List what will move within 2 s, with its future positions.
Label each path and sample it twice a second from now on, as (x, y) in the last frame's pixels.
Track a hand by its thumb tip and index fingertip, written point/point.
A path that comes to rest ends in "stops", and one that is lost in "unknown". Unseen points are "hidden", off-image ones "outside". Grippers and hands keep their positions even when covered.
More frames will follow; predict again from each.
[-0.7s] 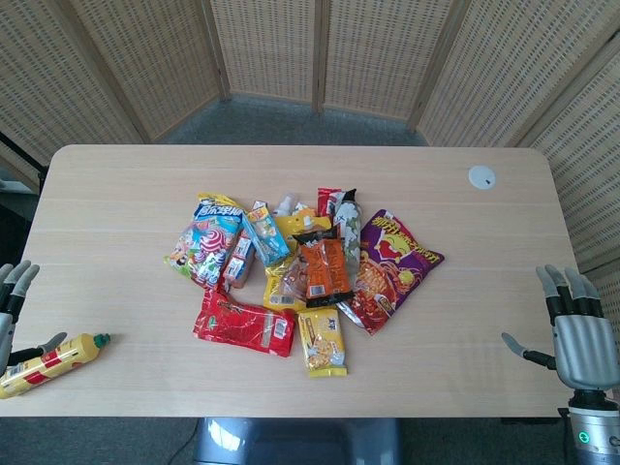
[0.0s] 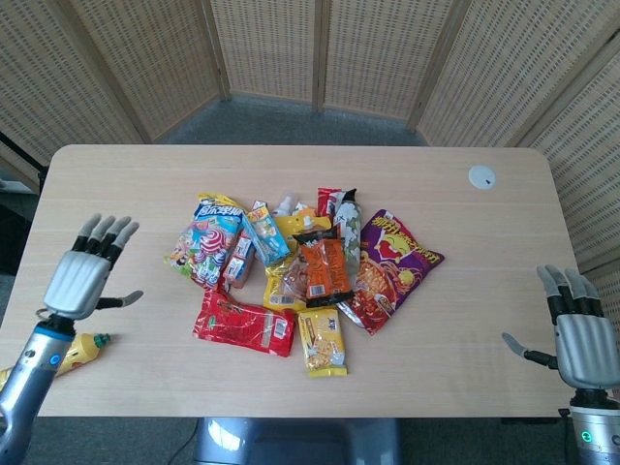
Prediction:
small blue snack packet: (265, 235) (265, 235) (265, 235) (263, 242) (265, 213)
left robot hand: (141, 293)/(137, 224) (222, 264)/(247, 201) (255, 254)/(286, 202) (259, 248)/(271, 227) (252, 216)/(267, 190)
right robot hand: (503, 334)/(540, 267) (507, 333)/(543, 267) (515, 327)/(556, 262) (521, 325)/(564, 261) (514, 327)/(555, 262)

